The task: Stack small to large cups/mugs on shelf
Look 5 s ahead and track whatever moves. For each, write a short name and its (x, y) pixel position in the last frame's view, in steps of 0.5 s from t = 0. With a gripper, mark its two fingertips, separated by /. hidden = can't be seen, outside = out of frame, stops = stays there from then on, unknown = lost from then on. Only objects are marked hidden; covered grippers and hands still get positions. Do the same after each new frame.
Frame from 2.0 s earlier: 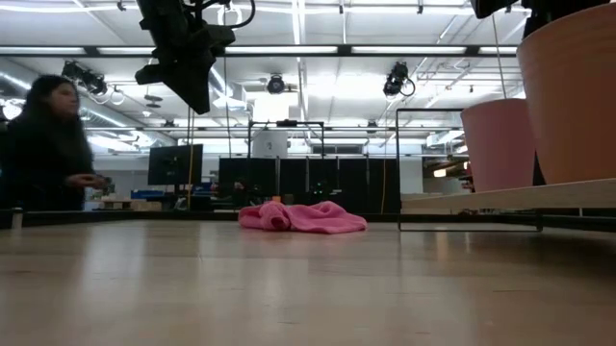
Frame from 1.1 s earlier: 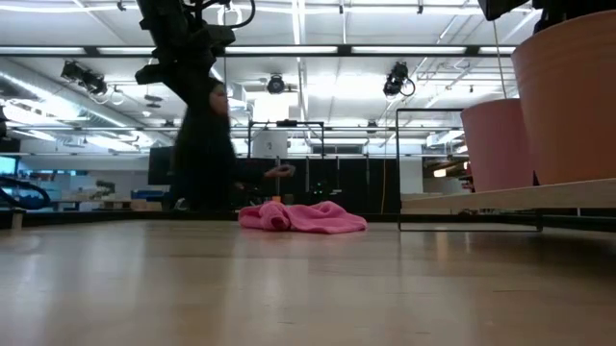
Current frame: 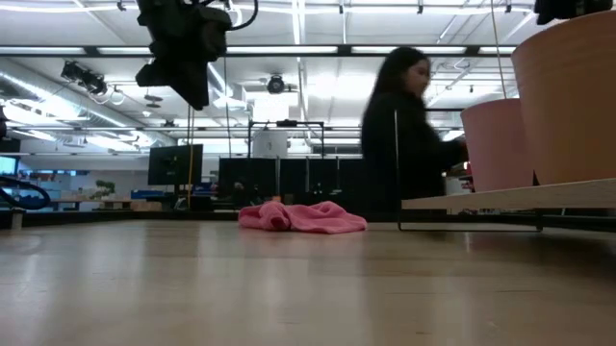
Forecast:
teal faceted tumbler: hidden hidden hidden hidden hidden hidden hidden hidden (115, 7) (311, 7) (368, 27)
robot's left gripper: (201, 109)/(206, 106) (111, 68)/(117, 61) outside outside outside outside outside outside outside outside outside
robot's right gripper: (551, 1)/(554, 13) outside/(550, 9) outside/(551, 8) outside/(548, 8) outside/(542, 3) stops

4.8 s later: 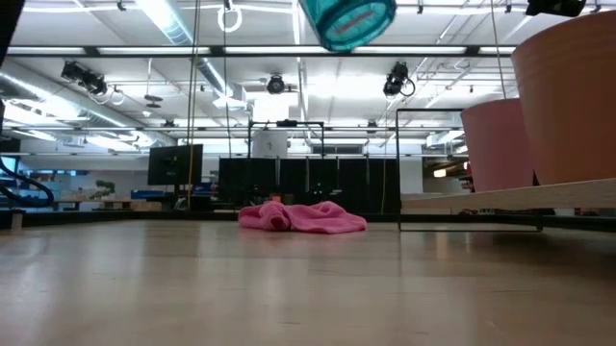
teal faceted tumbler: (346, 12) (402, 51) (420, 83) (416, 103) (412, 118) (409, 133) (428, 133) (447, 133) (435, 133) (423, 133) (423, 133)
robot's left gripper: outside outside (334, 11)/(334, 10) (337, 37)/(338, 37) (323, 50)/(324, 49) (336, 44)/(347, 34) (364, 28)/(380, 11) (371, 12)/outside outside outside (218, 31)/(222, 28)
robot's right gripper: outside/(540, 3) outside/(537, 0) outside outside outside outside outside outside outside outside outside

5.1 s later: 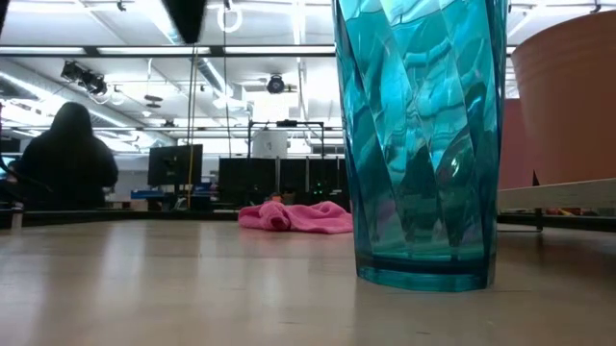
teal faceted tumbler: (423, 133) (423, 133) (423, 133) (423, 133) (423, 133) (423, 133) (423, 132) (420, 113) (411, 72) hidden hidden
robot's left gripper: (190, 41)/(194, 39) (118, 65)/(119, 64) (119, 115)/(123, 114) (127, 126)/(131, 124) (129, 126)/(133, 124) (130, 125)/(135, 123) (130, 125)/(135, 123) (131, 125)/(136, 123) (134, 125)/(139, 123) (138, 124)/(142, 122) (143, 122)/(147, 121)
robot's right gripper: outside outside outside outside outside/(385, 7) outside/(391, 19) (409, 16)/(399, 37) (412, 33)/(406, 45) (387, 18)/(386, 20) outside outside

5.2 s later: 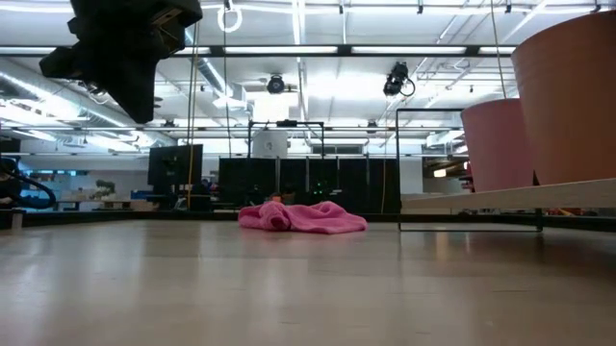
robot's left gripper: (144, 122)/(148, 120) (145, 122)/(148, 120) (145, 122)/(148, 121) (145, 122)/(147, 121) (146, 122)/(148, 120) (147, 121)/(149, 120) (148, 120)/(149, 120) (148, 120)/(150, 120) (148, 121)/(150, 119) (151, 118)/(153, 117) (189, 90)/(190, 88)

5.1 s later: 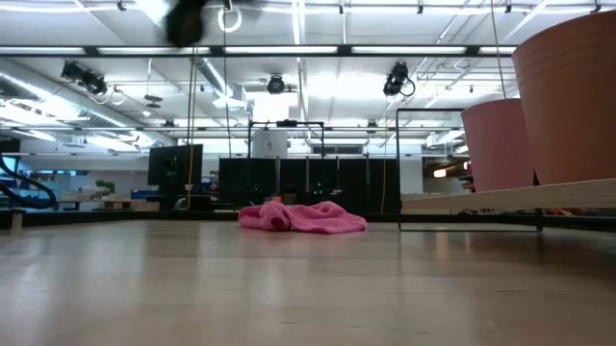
robot's left gripper: (243, 28)/(244, 26) outside outside outside outside outside outside outside outside stops

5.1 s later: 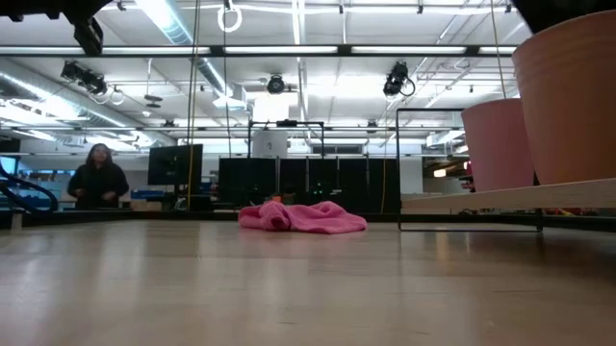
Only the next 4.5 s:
robot's left gripper: outside (133, 36)/(132, 34) (131, 50)/(130, 47) (132, 52)/(131, 49) (146, 48)/(145, 46) (146, 54)/(145, 52) stops
robot's right gripper: outside (493, 33)/(489, 38) (485, 55)/(482, 59) (485, 60)/(482, 64) stops

